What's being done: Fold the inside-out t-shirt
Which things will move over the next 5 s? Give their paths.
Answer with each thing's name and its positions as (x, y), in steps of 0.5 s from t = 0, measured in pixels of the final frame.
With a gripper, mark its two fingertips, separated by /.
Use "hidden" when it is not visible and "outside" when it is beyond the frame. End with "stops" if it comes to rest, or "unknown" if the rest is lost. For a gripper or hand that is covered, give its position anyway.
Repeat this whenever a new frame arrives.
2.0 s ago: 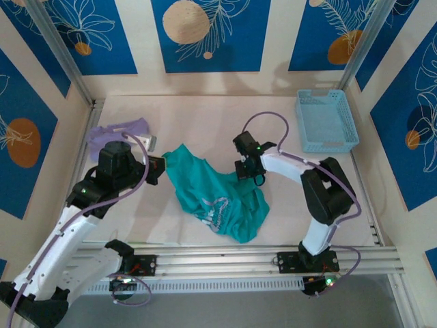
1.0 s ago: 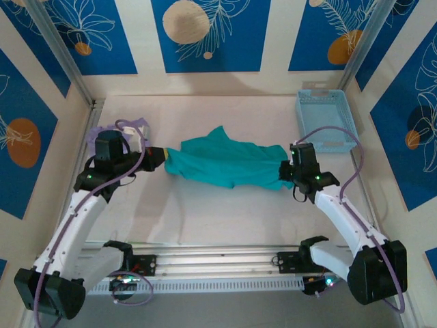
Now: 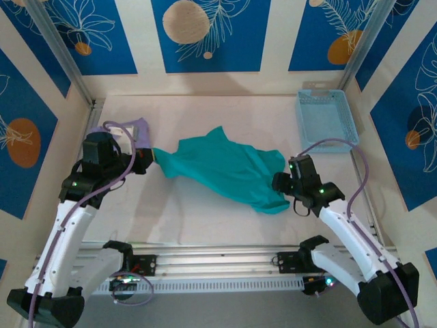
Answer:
teal t-shirt: (227, 169) (226, 170) (223, 166) (214, 157) (203, 159) (200, 173) (200, 174) (200, 174) (200, 174) (201, 169) (205, 143)
robot's left gripper: (152, 152)/(152, 152) (152, 151)/(152, 151) (152, 151)/(152, 151) (133, 129)/(133, 129) (116, 132)/(116, 132) (123, 142)/(123, 142) (125, 144)/(125, 144) (126, 144)/(126, 144) (126, 143)/(126, 143) (126, 143)/(126, 143) (121, 127)/(121, 127)
robot's right gripper: (277, 180)/(292, 183) (269, 208)/(280, 214) (271, 202)/(274, 204) (282, 152)/(282, 152) (267, 145)/(267, 145) (252, 143)/(257, 145) (255, 177)/(263, 179) (250, 183)/(258, 185) (249, 183)/(256, 184) (252, 181)/(252, 181) (292, 122)/(292, 122)

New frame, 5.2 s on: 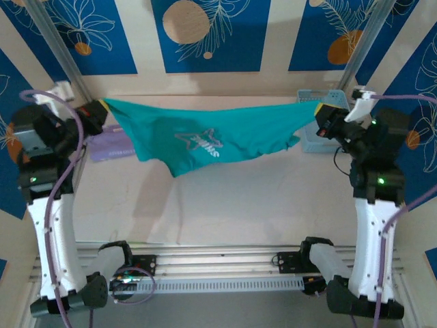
teal t-shirt: (206, 133) (209, 135) (211, 136) (208, 156) (205, 178) (202, 169) stops
robot's left gripper: (104, 103)/(104, 103) (106, 98)/(106, 98) (120, 86)/(120, 86) (65, 83)/(65, 83) (89, 65)/(89, 65) (144, 88)/(150, 86) (144, 128)/(156, 123) (221, 176)/(231, 183) (257, 199)/(263, 211) (266, 200)/(266, 200) (254, 196)/(254, 196)
robot's right gripper: (319, 105)/(319, 105) (305, 111)/(306, 111) (290, 92)/(290, 92) (336, 101)/(336, 101) (327, 98)/(327, 98) (271, 99)/(276, 99) (273, 146)/(285, 149) (276, 191)/(286, 196) (276, 196)/(277, 196) (278, 191)/(279, 191) (272, 181)/(273, 181)

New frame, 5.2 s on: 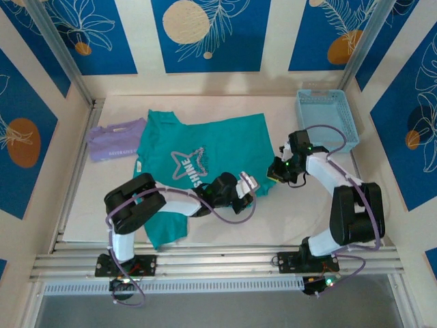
robot's left gripper: (254, 195)/(254, 195) (251, 195)/(251, 195) (251, 195)/(251, 195) (249, 192)/(249, 192) (258, 177)/(258, 177) (255, 175)/(257, 177) (179, 196)/(192, 197) (145, 226)/(157, 224) (159, 211)/(173, 211) (157, 225)/(167, 225) (166, 234)/(175, 234)
robot's right gripper: (269, 176)/(271, 177) (263, 186)/(271, 189) (258, 193)/(267, 195) (263, 188)/(264, 189) (269, 175)/(269, 175) (272, 175)/(273, 175) (271, 168)/(271, 168) (269, 165)/(269, 165) (283, 160)/(284, 160) (280, 161)/(281, 161) (280, 161)/(280, 161)

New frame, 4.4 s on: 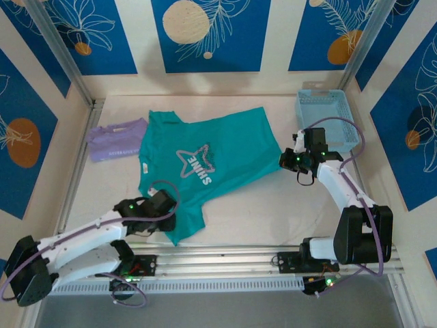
teal t-shirt: (203, 163) (203, 164) (204, 162) (205, 157) (207, 152) (207, 143) (203, 127) (199, 112) (205, 146) (209, 162) (210, 169)
robot's left gripper: (159, 220)/(170, 221) (165, 233)/(173, 234) (169, 235)/(179, 237) (167, 221)/(167, 221) (139, 175)/(139, 175) (69, 120)/(69, 120) (121, 82)/(121, 82) (121, 81)/(121, 81) (64, 96)/(64, 96) (139, 92)/(139, 92) (159, 105)/(172, 105)
robot's right gripper: (281, 161)/(282, 161) (280, 161)/(280, 161) (280, 161)/(280, 161) (281, 159)/(281, 159) (281, 147)/(282, 147) (324, 120)/(325, 120) (302, 101)/(302, 101) (299, 96)/(300, 96) (336, 105)/(337, 105) (293, 98)/(294, 98) (271, 114)/(280, 114)

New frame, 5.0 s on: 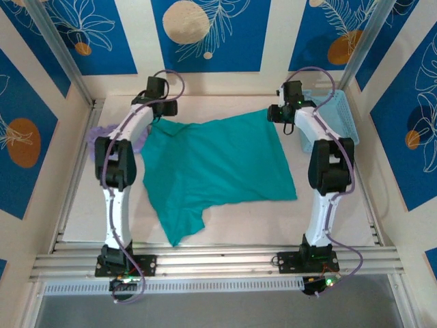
robot's left gripper: (159, 108)/(172, 108) (162, 161)/(175, 156) (163, 189)/(177, 187) (164, 229)/(180, 230) (163, 238)/(176, 239) (165, 238)/(165, 238) (167, 233)/(167, 233) (163, 229)/(163, 229) (160, 218)/(160, 218) (157, 212)/(157, 212) (156, 198)/(156, 198)
robot's right gripper: (271, 115)/(280, 115) (254, 150)/(267, 151) (257, 170)/(273, 172) (274, 186)/(289, 192) (287, 188)/(299, 198) (292, 195)/(297, 198) (291, 184)/(292, 184) (295, 181)/(295, 182) (293, 183)/(293, 183) (293, 180)/(293, 180) (290, 174)/(291, 175)

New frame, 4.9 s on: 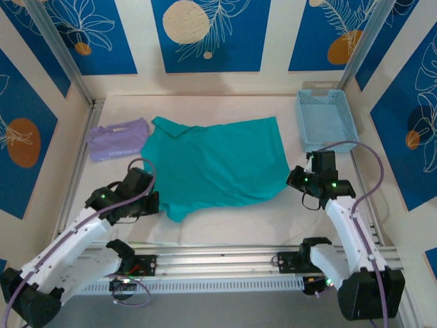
robot's left gripper: (154, 204)/(154, 204) (155, 193)/(155, 193) (153, 189)/(153, 189) (150, 184)/(150, 184) (151, 172)/(151, 172) (143, 161)/(155, 157) (158, 183)/(169, 180) (159, 185)/(170, 181) (162, 189)/(165, 187) (161, 192)/(162, 191) (159, 191)/(163, 189)
robot's right gripper: (291, 177)/(291, 177) (290, 173)/(291, 173) (290, 172)/(291, 173) (290, 168)/(291, 168) (288, 160)/(288, 161) (279, 151)/(289, 154) (270, 168)/(278, 169) (269, 167)/(279, 167) (189, 182)/(197, 172) (181, 177)/(182, 175) (205, 148)/(213, 145)

